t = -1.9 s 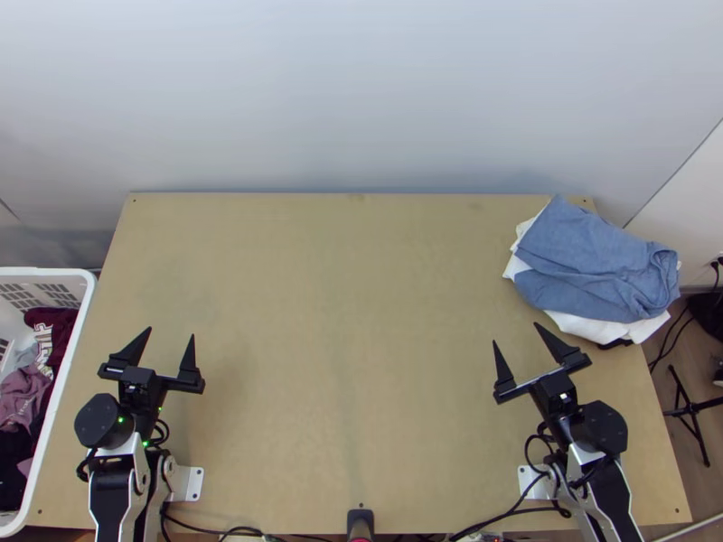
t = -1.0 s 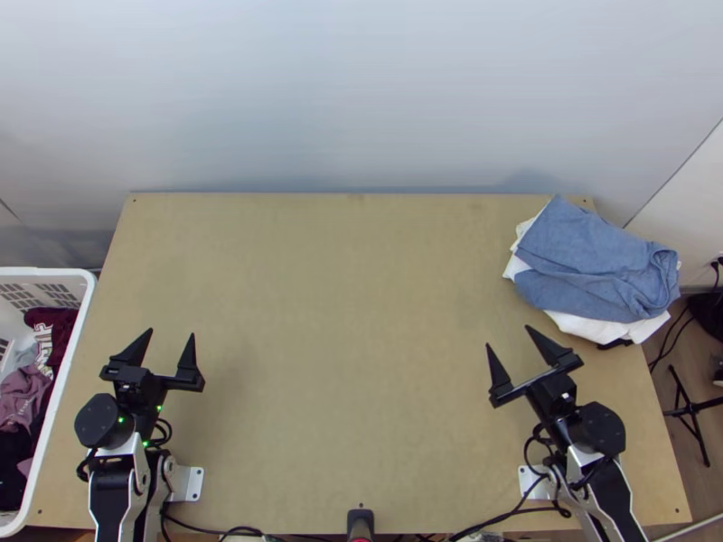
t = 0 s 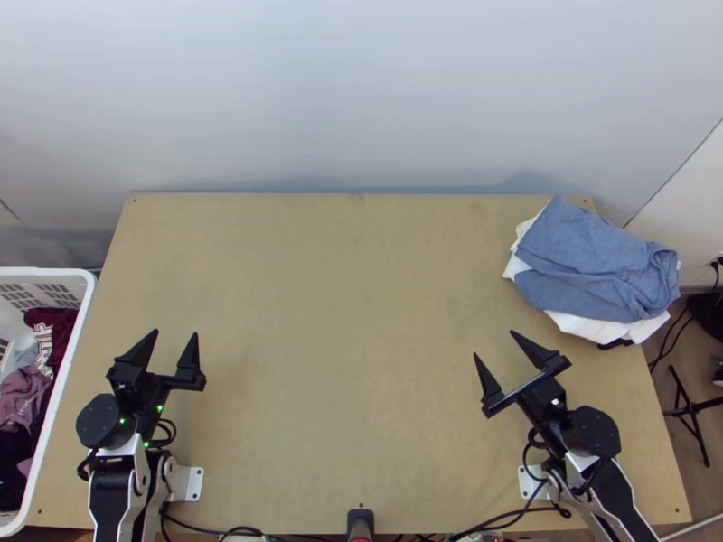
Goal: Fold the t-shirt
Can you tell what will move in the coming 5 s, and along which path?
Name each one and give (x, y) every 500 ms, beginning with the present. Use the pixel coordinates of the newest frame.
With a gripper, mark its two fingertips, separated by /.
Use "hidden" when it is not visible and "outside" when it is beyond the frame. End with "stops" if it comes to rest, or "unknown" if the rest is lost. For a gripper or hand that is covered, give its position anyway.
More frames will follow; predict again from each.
mauve t-shirt: (21, 401) (21, 401) (21, 401) (21, 401) (21, 401) (21, 401) (21, 401) (21, 400) (19, 393) (34, 322) (170, 306)
robot's left gripper: (166, 334)/(205, 338) (141, 307)/(186, 312) (55, 323)/(98, 312) (3, 386)/(39, 367) outside/(20, 391) outside/(25, 402) (4, 425)/(26, 407) (21, 415)/(21, 415) outside outside (191, 221)/(191, 221)
robot's right gripper: (470, 354)/(510, 330) (498, 327)/(546, 304) (500, 272)/(547, 254) (489, 251)/(535, 237) (475, 253)/(520, 238) (462, 249)/(507, 232) (461, 249)/(506, 232) (459, 252)/(504, 233) (460, 250)/(506, 230) (489, 247)/(537, 233) (538, 281)/(589, 276)

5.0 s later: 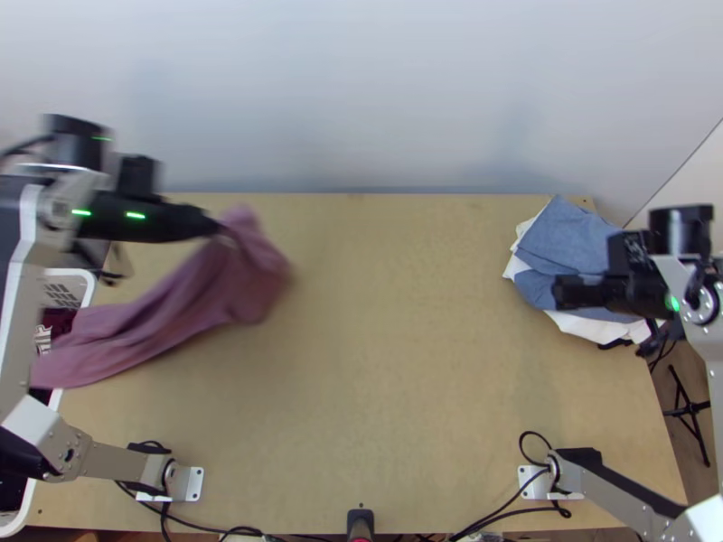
mauve t-shirt: (179, 305) (265, 325) (263, 321) (261, 317) stops
robot's left gripper: (205, 225)/(205, 225) (367, 295)/(367, 295) (330, 229)/(336, 230) (269, 230)/(304, 229) (196, 271)/(237, 280) (146, 318)/(190, 328) (129, 339)/(173, 350) (117, 347)/(161, 358) (101, 344)/(144, 354) (107, 337)/(147, 347) (114, 330)/(148, 339)
robot's right gripper: (542, 284)/(592, 280) (571, 329)/(622, 332) (545, 341)/(590, 338) (481, 323)/(517, 309) (403, 287)/(430, 271) (361, 289)/(379, 276) (350, 281)/(367, 270) (361, 280)/(371, 274) (359, 281)/(365, 277) (366, 273)/(366, 273) (371, 270)/(371, 270)

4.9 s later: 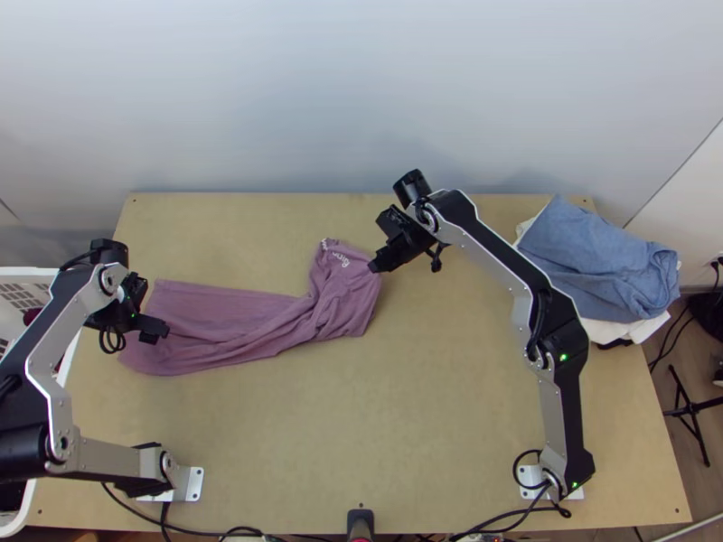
mauve t-shirt: (262, 314) (262, 314) (262, 314) (259, 307) (256, 301) (263, 304) (277, 313) (291, 314) stops
robot's left gripper: (113, 330)/(150, 340) (120, 331)/(141, 336) (135, 341)/(138, 341) (130, 338)/(130, 338) (99, 320)/(99, 320) (45, 281)/(45, 281) (89, 292)/(89, 292) (154, 291)/(154, 291) (178, 286)/(190, 286) (153, 289)/(188, 288) (152, 303)/(185, 308)
robot's right gripper: (371, 271)/(371, 271) (369, 268)/(369, 268) (370, 270)/(370, 270) (371, 272)/(371, 272) (381, 265)/(382, 265) (404, 235)/(404, 235) (429, 269)/(429, 269) (443, 278)/(443, 278) (436, 279)/(436, 279) (427, 280)/(427, 280) (424, 280)/(425, 280)

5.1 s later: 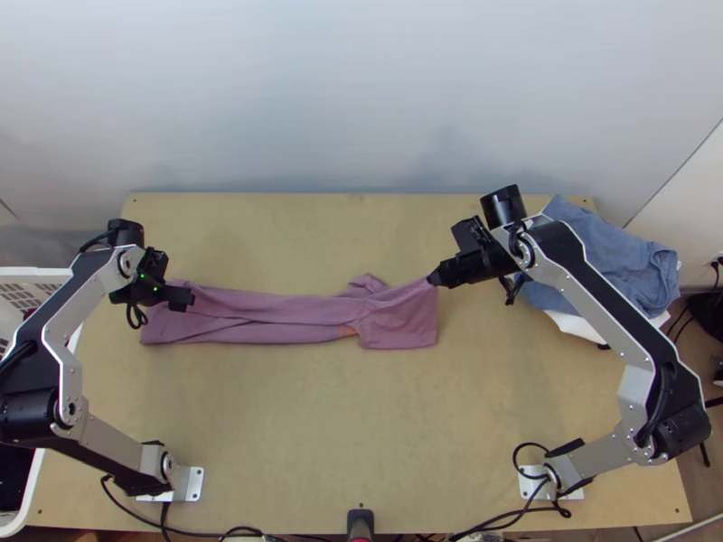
mauve t-shirt: (290, 315) (290, 315) (290, 315) (290, 315) (286, 313) (292, 309) (307, 335) (314, 367) (323, 368) (329, 355) (329, 329)
robot's left gripper: (152, 302)/(184, 307) (159, 299)/(188, 305) (165, 299)/(184, 303) (169, 301)/(173, 302) (151, 295)/(151, 295) (107, 295)/(107, 295) (40, 280)/(40, 280) (6, 327)/(6, 327) (93, 304)/(93, 304) (180, 272)/(180, 272) (198, 254)/(198, 254)
robot's right gripper: (424, 280)/(425, 280) (426, 280)/(426, 280) (426, 281)/(426, 280) (425, 280)/(425, 280) (427, 276)/(427, 276) (448, 279)/(448, 279) (527, 284)/(527, 284) (604, 352)/(604, 352) (532, 302)/(532, 302) (477, 255)/(477, 255) (459, 226)/(459, 226)

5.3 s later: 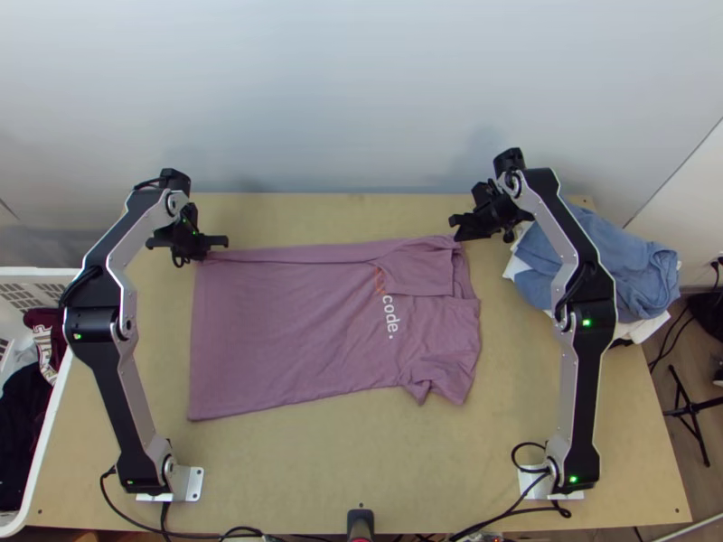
robot's left gripper: (201, 258)/(201, 258) (193, 258)/(193, 258) (191, 279)/(191, 279) (196, 298)/(196, 298) (187, 311)/(216, 309) (170, 307)/(209, 307) (191, 350)/(225, 369) (196, 372)/(224, 399) (196, 383)/(218, 414) (198, 394)/(217, 427) (198, 396)/(214, 429)
robot's right gripper: (453, 239)/(454, 239) (455, 243)/(455, 243) (467, 258)/(467, 258) (471, 268)/(471, 268) (458, 275)/(479, 274) (463, 287)/(491, 283) (469, 337)/(494, 330) (463, 354)/(483, 349) (453, 355)/(474, 349) stops

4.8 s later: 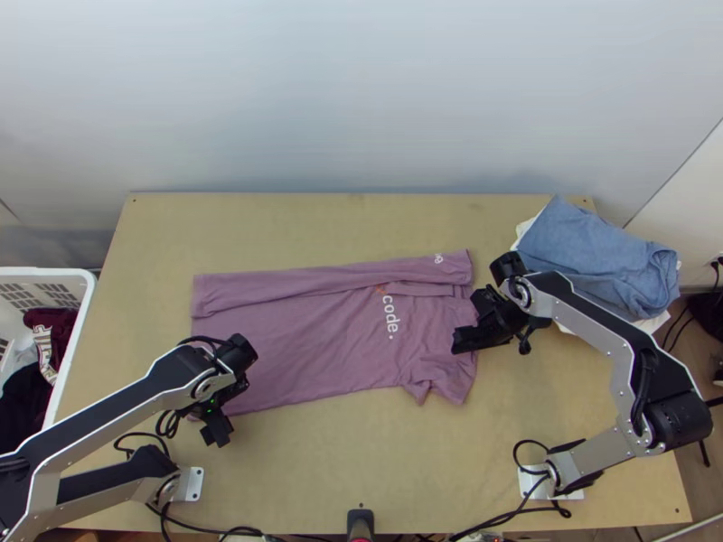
mauve t-shirt: (331, 332) (331, 332) (331, 332) (332, 332) (333, 331) (337, 325) (337, 316) (337, 307) (337, 299) stops
robot's left gripper: (198, 396)/(215, 429) (199, 395)/(215, 426) (200, 394)/(213, 420) (202, 404)/(209, 420) (207, 410)/(207, 410) (206, 384)/(206, 384) (203, 361)/(203, 361) (199, 340)/(199, 340) (200, 314)/(200, 314) (198, 292)/(208, 299) (175, 270)/(205, 290)
robot's right gripper: (450, 355)/(471, 351) (454, 356)/(466, 353) (457, 355)/(459, 355) (459, 355)/(459, 355) (461, 353)/(461, 353) (468, 343)/(469, 343) (463, 316)/(464, 316) (459, 291)/(459, 291) (455, 268)/(456, 268) (454, 268)/(459, 269) (446, 262)/(470, 266)

